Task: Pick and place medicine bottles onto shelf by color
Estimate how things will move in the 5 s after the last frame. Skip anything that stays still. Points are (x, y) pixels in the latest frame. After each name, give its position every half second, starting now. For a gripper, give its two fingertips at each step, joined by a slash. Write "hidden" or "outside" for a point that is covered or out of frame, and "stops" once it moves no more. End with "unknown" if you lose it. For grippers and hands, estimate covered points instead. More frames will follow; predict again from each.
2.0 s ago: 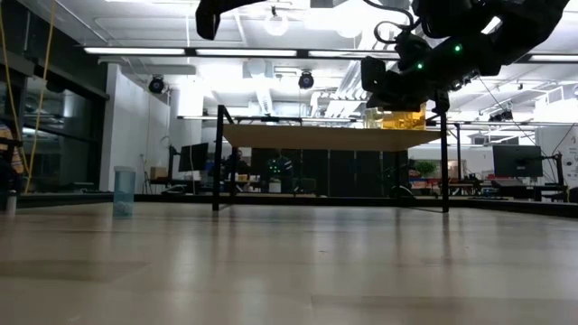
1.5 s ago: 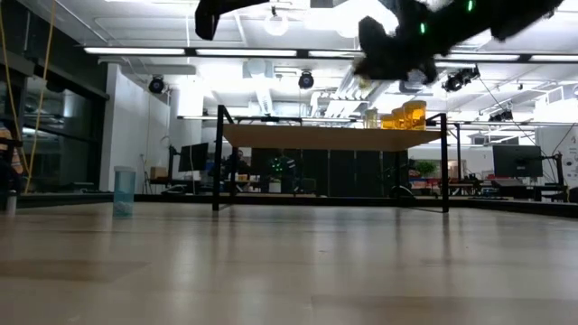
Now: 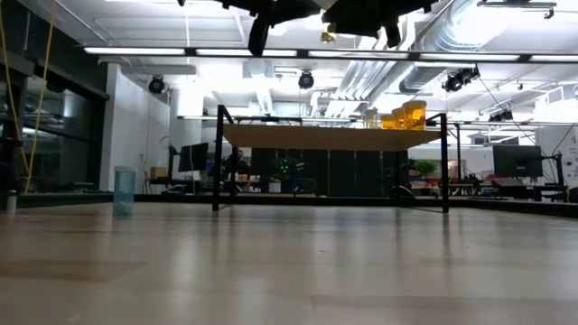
pale yellow pill bottle: (331, 29) (361, 63) (385, 92) (382, 101) (379, 111) (377, 116) stops
robot's left gripper: (321, 9)/(321, 9) (301, 18)/(301, 18) (284, 22)/(284, 22) stops
robot's right gripper: (322, 20)/(328, 28) (343, 34)/(350, 39) (374, 99)/(383, 100) (370, 122)/(380, 122) (371, 123)/(382, 123) (365, 119)/(385, 120) (367, 102)/(388, 106) (349, 52)/(364, 62) (361, 102)/(362, 102) (370, 109)/(370, 109) (376, 109)/(376, 109)

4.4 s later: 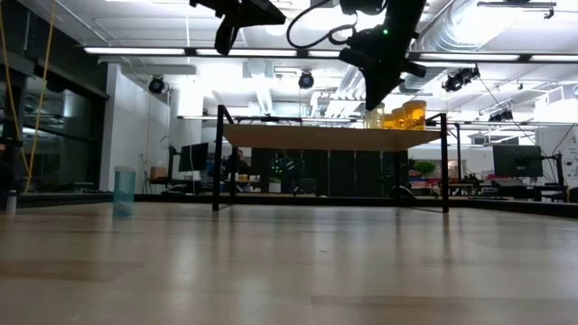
robot's left gripper: (285, 20)/(285, 20) (285, 20)/(285, 20) (285, 20)/(285, 20) (278, 2)/(278, 2) outside outside stops
robot's right gripper: (369, 109)/(369, 109) (376, 109)/(376, 109) (377, 110)/(377, 110) (360, 106)/(360, 106) (448, 45)/(448, 45) (561, 45)/(558, 54) (576, 97)/outside outside outside outside outside

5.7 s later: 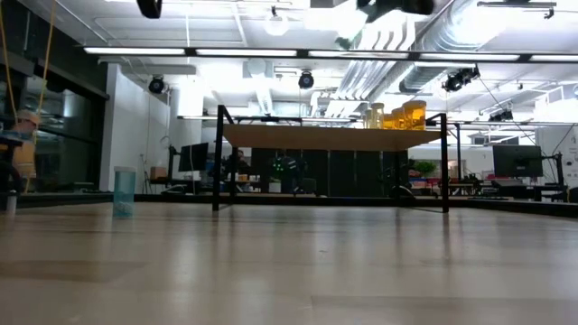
pale teal pill bottle: (351, 30) (342, 88) (352, 112) (353, 120) (355, 120) (354, 120) (354, 119) (350, 119) (353, 119) stops
robot's left gripper: outside outside outside outside outside outside outside outside outside outside (193, 13)/outside
robot's right gripper: (363, 10)/(370, 22) (343, 76)/(351, 79) (354, 102)/(362, 104) (350, 112)/(358, 113) (353, 112)/(361, 114) (352, 112)/(361, 113) (350, 112)/(363, 114) (342, 103)/(355, 107) (352, 33)/(359, 44) (389, 20)/(397, 41) (366, 3)/(370, 26)

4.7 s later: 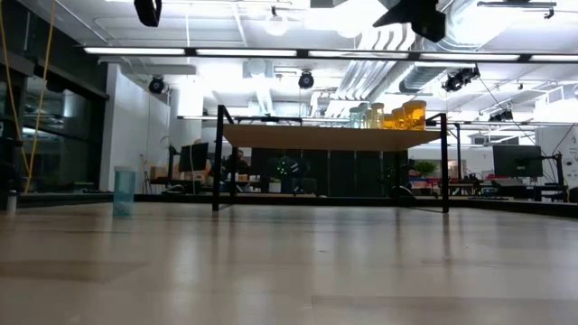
blue pill bottle: (124, 191) (124, 191) (124, 191) (124, 191) (124, 191) (124, 191) (125, 168) (170, 90) (265, 43) (319, 82) (318, 94)
robot's left gripper: outside (169, 44)/(161, 13) (141, 120)/(131, 107) (134, 163)/(126, 159) (131, 181)/(121, 178) (132, 180)/(127, 179) (133, 178)/(130, 177) (171, 50)/(167, 37) (284, 37)/(285, 31) (320, 79)/(323, 75) (308, 97)/(312, 94)
robot's right gripper: (370, 1)/(375, 26) (367, 4)/(371, 28) (371, 19)/(376, 41) (374, 35)/(379, 55) (374, 36)/(379, 55) (372, 38)/(379, 57) (372, 38)/(378, 57) outside/(385, 20) (373, 9)/(382, 27) (362, 10)/(373, 27) (363, 12)/(374, 28)

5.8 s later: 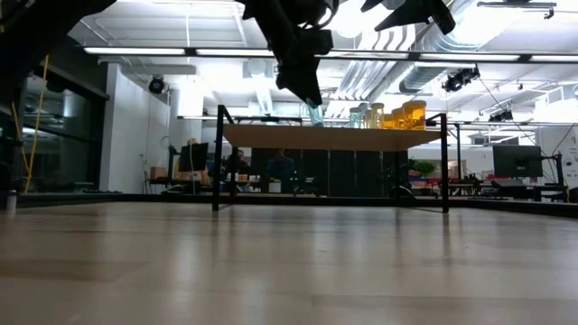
robot's left gripper: (316, 108)/(319, 105) (319, 106)/(325, 102) (313, 87)/(320, 80) (294, 48)/(302, 31) outside (107, 7)/outside outside outside outside outside outside
robot's right gripper: (363, 12)/(374, 28) (363, 12)/(374, 28) (363, 12)/(374, 28) (366, 19)/(378, 33) (370, 25)/(381, 39) (371, 26)/(382, 40) (379, 38)/(390, 49) (383, 42)/(394, 53) stops

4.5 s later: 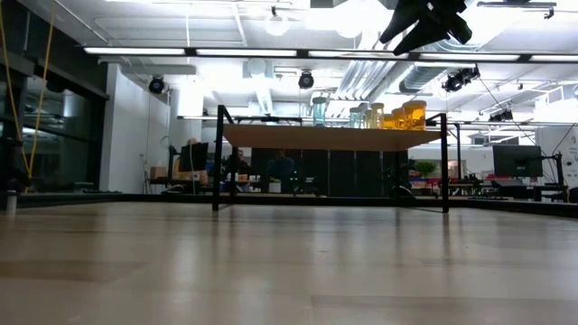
pale teal pill bottle: hidden hidden hidden hidden hidden (293, 14) (295, 13) (297, 11) (297, 11) (311, 15) (336, 62)
robot's left gripper: outside outside outside outside outside (283, 6)/outside (290, 5)/outside (290, 6)/outside (290, 6)/outside (303, 10)/outside (339, 62)/(344, 56)
robot's right gripper: (383, 42)/(394, 53) (383, 42)/(394, 53) (384, 43)/(395, 54) (381, 40)/(392, 52) outside/(378, 2) outside outside outside outside outside outside/(394, 11)

